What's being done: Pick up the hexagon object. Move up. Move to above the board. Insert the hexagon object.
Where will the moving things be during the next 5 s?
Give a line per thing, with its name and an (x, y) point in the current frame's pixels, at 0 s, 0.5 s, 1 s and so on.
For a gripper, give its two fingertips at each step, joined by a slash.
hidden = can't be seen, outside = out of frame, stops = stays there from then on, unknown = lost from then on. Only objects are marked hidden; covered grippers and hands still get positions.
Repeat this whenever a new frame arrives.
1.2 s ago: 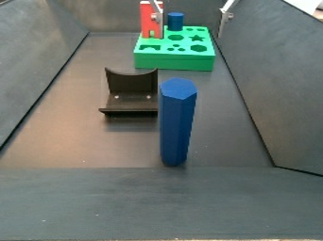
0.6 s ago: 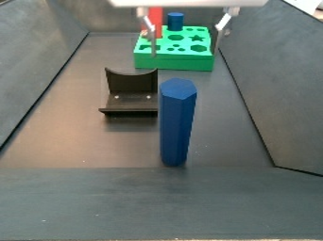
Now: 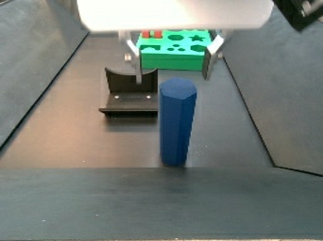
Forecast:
blue hexagonal peg: (177, 121) (176, 121) (173, 121) (173, 112) (174, 101) (169, 67) (165, 33) (160, 5) (161, 2) (174, 1) (177, 0)
gripper: (144, 79)/(201, 77) (158, 109)/(192, 106) (159, 107)/(184, 105) (161, 108)/(186, 106) (160, 86)/(187, 85) (156, 55)/(186, 54) outside/(184, 1) outside outside outside outside

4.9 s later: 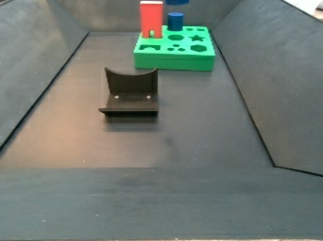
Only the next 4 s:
blue hexagonal peg: (177, 0) hidden hidden hidden (200, 2) (201, 11) (202, 19) (202, 26) (203, 33)
gripper: outside outside outside outside outside outside outside (197, 9)/(211, 9) (196, 22)/(210, 23)

